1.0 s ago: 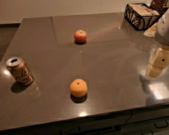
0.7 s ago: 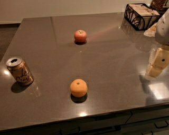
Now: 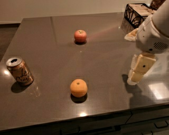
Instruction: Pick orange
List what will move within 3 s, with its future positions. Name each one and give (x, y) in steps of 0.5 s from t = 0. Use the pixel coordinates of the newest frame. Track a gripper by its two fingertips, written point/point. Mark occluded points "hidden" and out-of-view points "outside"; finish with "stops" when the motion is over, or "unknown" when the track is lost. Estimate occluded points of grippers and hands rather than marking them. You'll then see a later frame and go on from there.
orange: (79, 88) (79, 88) (79, 88) (79, 88) (79, 88) (79, 85) (80, 83)
robot gripper: (125, 38)/(131, 84) (103, 46)/(112, 92) (86, 56)/(96, 101) (77, 64)/(88, 107) (73, 71)/(83, 109) (73, 74)/(80, 101) (73, 76)/(77, 94)

